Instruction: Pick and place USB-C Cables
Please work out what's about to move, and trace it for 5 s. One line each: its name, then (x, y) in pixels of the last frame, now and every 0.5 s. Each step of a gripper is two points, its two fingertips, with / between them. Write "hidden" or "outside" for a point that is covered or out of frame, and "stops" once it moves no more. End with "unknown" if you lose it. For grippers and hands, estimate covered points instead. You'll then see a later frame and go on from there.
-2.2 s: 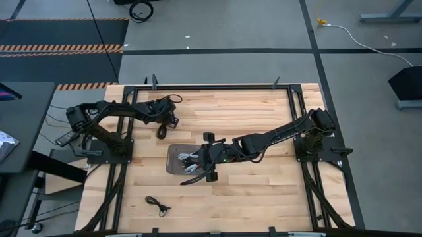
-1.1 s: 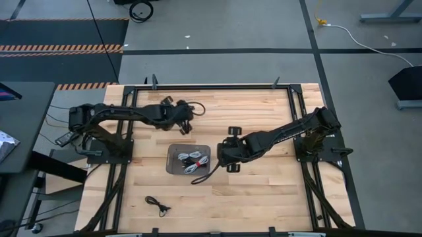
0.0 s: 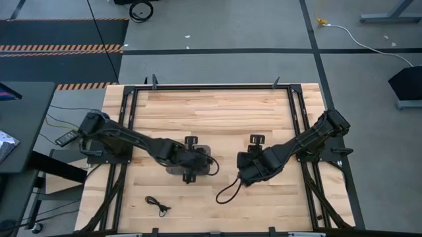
robot's left gripper: (201, 158)/(201, 160) (198, 160)/(198, 162) (197, 162)/(197, 164) (195, 160)/(195, 164) (194, 158)/(195, 165) (198, 165)/(198, 172) (168, 183)/(168, 190) (162, 193)/(162, 200) (154, 197)/(154, 204) (154, 187)/(154, 195) (158, 183)/(157, 192)
robot's right gripper: (248, 158)/(249, 151) (248, 157)/(248, 150) (248, 158)/(248, 151) (247, 158)/(247, 151) (247, 158)/(247, 151) (245, 155)/(245, 148) (241, 156)/(240, 150) (238, 156)/(237, 149) (238, 157)/(237, 150) (239, 161)/(238, 154) (240, 165)/(240, 158)

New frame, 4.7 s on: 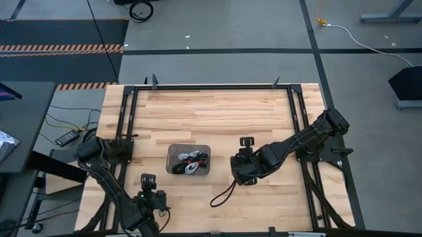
thin bundled black cable: (157, 205) (157, 205) (157, 205) (157, 205) (157, 205) (163, 197) hidden hidden hidden hidden hidden
robot's left gripper: (154, 183)/(153, 192) (158, 183)/(157, 192) (156, 198)/(155, 208) (156, 200)/(154, 211) (159, 197)/(157, 207) (162, 197)/(162, 199) (176, 177)/(176, 179) (181, 155)/(181, 157) (180, 150)/(182, 156) (186, 152)/(187, 160) (198, 150)/(199, 157)

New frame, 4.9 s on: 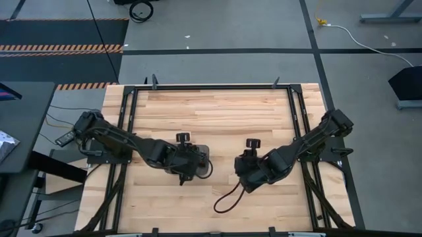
robot's left gripper: (195, 150)/(196, 157) (209, 142)/(209, 148) (206, 132)/(206, 137) (202, 133)/(202, 133) (196, 134)/(196, 134) (177, 130)/(177, 130) (170, 135)/(170, 135) (170, 138)/(170, 138) (169, 140)/(169, 140) (163, 139)/(163, 140) (163, 139)/(163, 140)
robot's right gripper: (240, 164)/(240, 156) (237, 146)/(238, 139) (236, 140)/(236, 134) (237, 133)/(238, 132) (249, 133)/(249, 133) (256, 138)/(256, 138) stops

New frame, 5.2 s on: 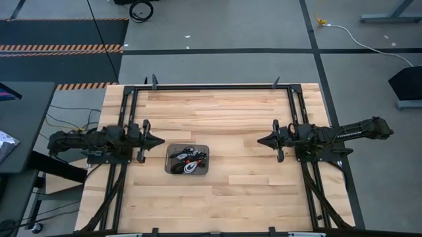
gray plastic tray: (187, 159) (187, 159) (187, 159) (187, 159) (187, 159) (187, 159) (187, 159) (187, 159) (187, 159) (192, 160) (202, 156)
coiled black cable: (183, 167) (183, 167) (183, 167) (183, 167) (183, 167) (183, 167) (183, 167) (183, 167) (183, 166) (187, 167) (197, 161)
thin bundled black cable: (181, 154) (181, 154) (181, 154) (181, 154) (181, 154) (181, 154) (181, 154) (181, 154) (182, 154) (186, 155) (195, 151)
white cable with red tie: (194, 165) (194, 165) (194, 165) (194, 165) (194, 165) (194, 165) (194, 165) (194, 165) (194, 165) (198, 164) (208, 158)
robot's right gripper: (257, 141)/(257, 141) (257, 141)/(257, 141) (257, 140)/(257, 140) (250, 143)/(250, 142) (225, 166)/(225, 165) (213, 159)/(212, 153) (206, 153)/(206, 142) (197, 149)/(196, 142) (197, 146)/(196, 142) (200, 146)/(200, 145) (209, 142)/(209, 141)

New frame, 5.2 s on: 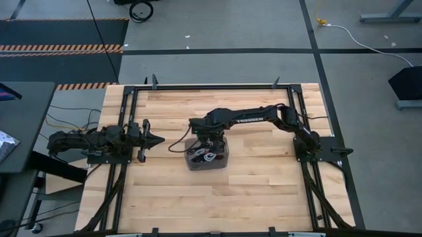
gray plastic tray: (206, 153) (207, 148) (210, 145) (214, 144) stops
coiled black cable: (202, 157) (202, 152) (205, 150) (209, 151) stops
thin bundled black cable: (199, 148) (200, 143) (203, 140) (207, 140) stops
white cable with red tie: (213, 155) (213, 151) (216, 149) stops
robot's right gripper: (214, 138)/(214, 138) (216, 136)/(216, 136) (220, 132)/(220, 132) (223, 131)/(223, 131) (223, 129)/(223, 129) (223, 129)/(223, 129) (223, 132)/(223, 130) (223, 128)/(223, 123) (237, 133)/(237, 128) (248, 145)/(248, 140) (255, 145)/(254, 140)

